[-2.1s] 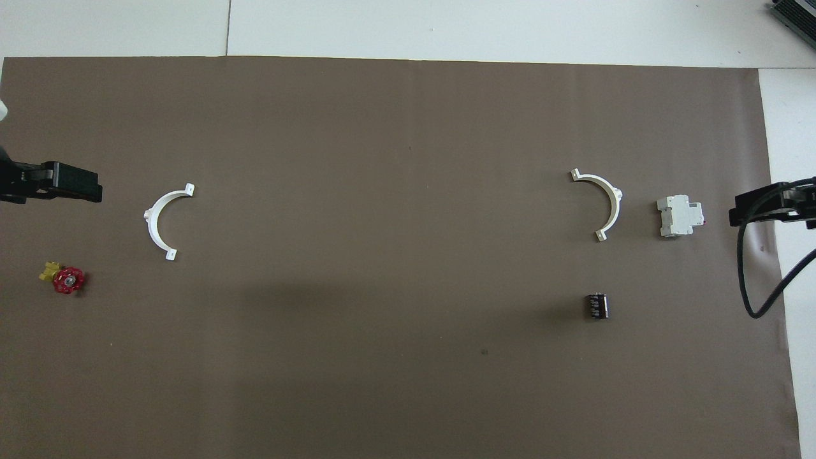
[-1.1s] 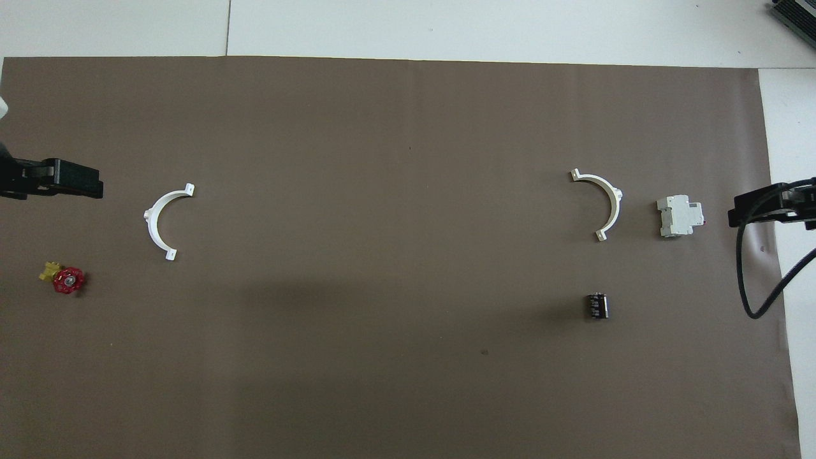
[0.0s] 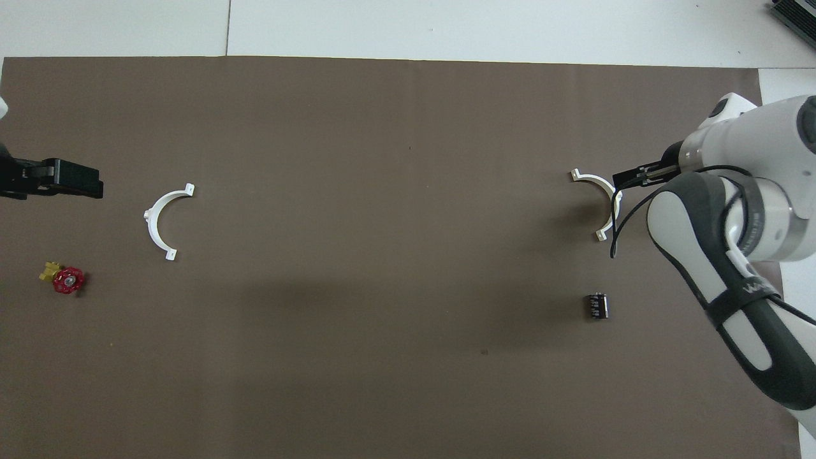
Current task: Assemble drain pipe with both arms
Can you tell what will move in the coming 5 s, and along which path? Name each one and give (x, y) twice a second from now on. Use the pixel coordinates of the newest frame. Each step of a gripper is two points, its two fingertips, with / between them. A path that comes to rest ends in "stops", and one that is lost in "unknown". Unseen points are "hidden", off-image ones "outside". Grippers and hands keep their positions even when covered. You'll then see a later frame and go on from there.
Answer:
white half-ring pipe clamp: (598, 204) (598, 204) (576, 196) (549, 186) (479, 203) (435, 217) (421, 224) (420, 228) stops
robot's left gripper: (93, 188)/(20, 189) (93, 188)/(20, 189) (93, 188)/(21, 189) (93, 188)/(21, 189) (93, 188)/(21, 189) (93, 188)/(21, 189) (93, 188)/(21, 189) (93, 188)/(21, 189) (93, 187)/(20, 189) (105, 189)/(43, 195) (126, 223)/(78, 237)
robot's right gripper: (653, 169)/(609, 183) (636, 182)/(602, 198) (620, 190)/(611, 194) (572, 178)/(562, 180) (480, 204)/(470, 204) (446, 222)/(436, 221) (440, 224)/(430, 224) (440, 227)/(429, 227) (470, 213)/(425, 212) (612, 187)/(555, 183) (712, 219)/(652, 214)

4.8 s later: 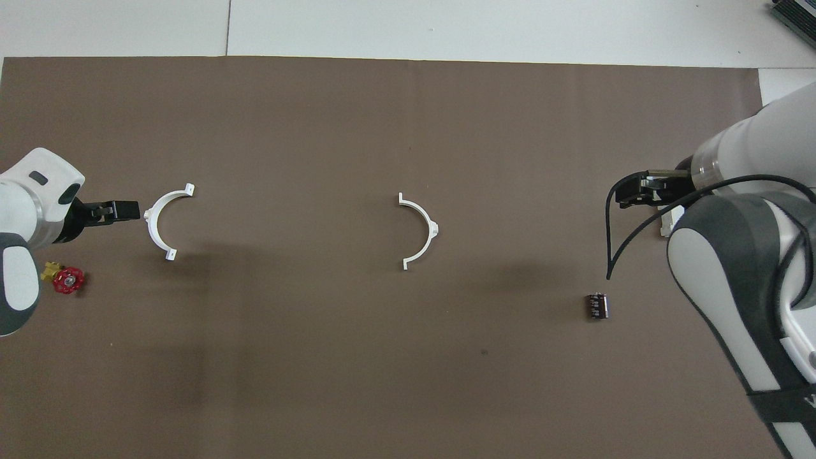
white half-ring pipe clamp: (168, 222) (168, 222) (168, 222) (168, 222) (168, 222) (168, 222) (168, 222) (173, 220) (204, 215) (263, 209) (322, 203)
robot's left gripper: (130, 210)/(78, 219) (140, 226)/(95, 244) (188, 222)/(149, 240) (185, 219)/(145, 237) (180, 220)/(138, 237) (178, 221)/(137, 238) (178, 221)/(137, 238) (167, 228)/(159, 231) (187, 214)/(184, 216) (275, 206)/(272, 208) (343, 213)/(340, 215)
robot's right gripper: (687, 207)/(627, 202) (765, 223)/(703, 220) outside/(758, 220) outside/(748, 220) stops

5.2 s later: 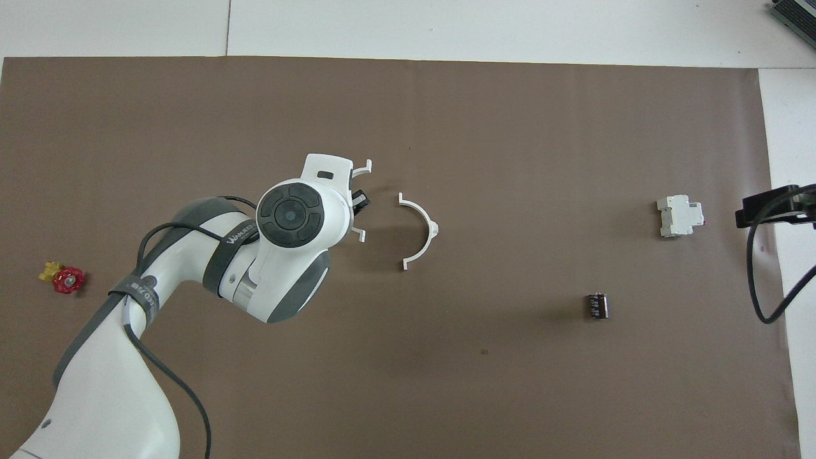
white half-ring pipe clamp: (348, 200) (361, 201) (370, 218) (379, 223) (381, 225) (382, 228) stops
robot's left gripper: (349, 205)/(346, 207) (359, 227)/(357, 229) (363, 233)/(361, 235) (374, 238)/(372, 240) (373, 240)/(370, 242) (378, 244)/(375, 246) (378, 246)/(376, 249) (379, 247)/(377, 249) (382, 244)/(375, 251) (394, 232)/(363, 262) (380, 218)/(346, 249)

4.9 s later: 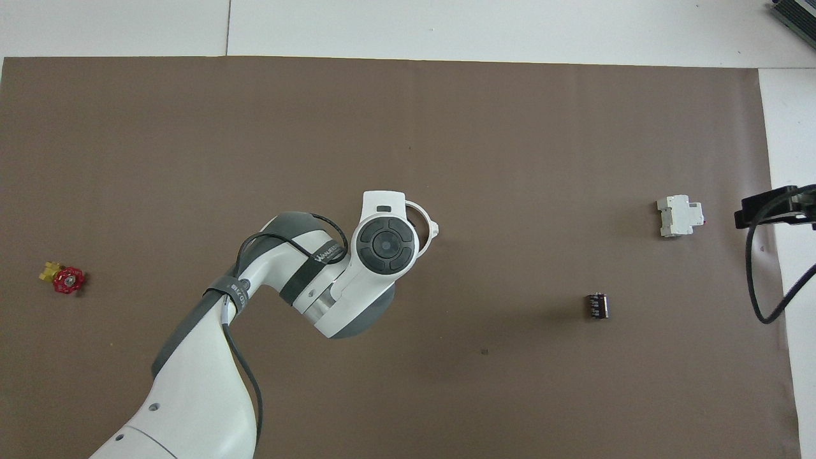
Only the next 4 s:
robot's left gripper: (388, 228)/(356, 259) (293, 195)/(247, 227) (149, 201)/(83, 217) (102, 214)/(36, 222) (128, 222)/(62, 225) (114, 212)/(49, 218) (97, 228)/(28, 234) (103, 237)/(34, 241) (113, 238)/(44, 240)

